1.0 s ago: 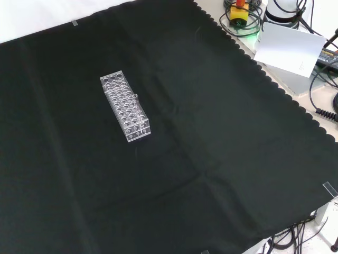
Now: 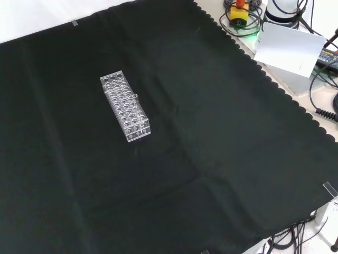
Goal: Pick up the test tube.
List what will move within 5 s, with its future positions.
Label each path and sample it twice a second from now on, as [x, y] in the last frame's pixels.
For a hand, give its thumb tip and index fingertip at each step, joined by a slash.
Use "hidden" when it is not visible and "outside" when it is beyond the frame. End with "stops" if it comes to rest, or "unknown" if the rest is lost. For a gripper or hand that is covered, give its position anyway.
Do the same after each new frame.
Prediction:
white five-fingered robot hand: outside outside [171, 6]/[127, 0] [160, 36]/[116, 34] [152, 60]/[114, 61] [149, 81]/[116, 84] [150, 92]/[119, 97] [150, 95]/[121, 100] [151, 99]/[124, 103] [150, 101]/[126, 105] [147, 102]/[128, 105]

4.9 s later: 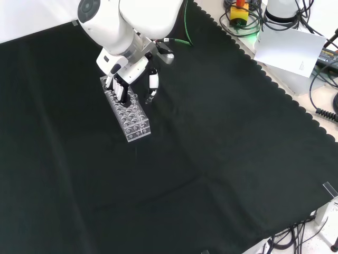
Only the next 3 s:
clear glass test tube: [138, 114] [139, 113] [139, 113] [138, 112] [136, 107] [127, 93] [124, 81]
white five-fingered robot hand: [147, 102]/[127, 105] [145, 103]/[133, 103] [143, 102]/[133, 103] [143, 101]/[132, 102] [140, 97]/[130, 98] [136, 85]/[125, 85] [133, 74]/[121, 74]

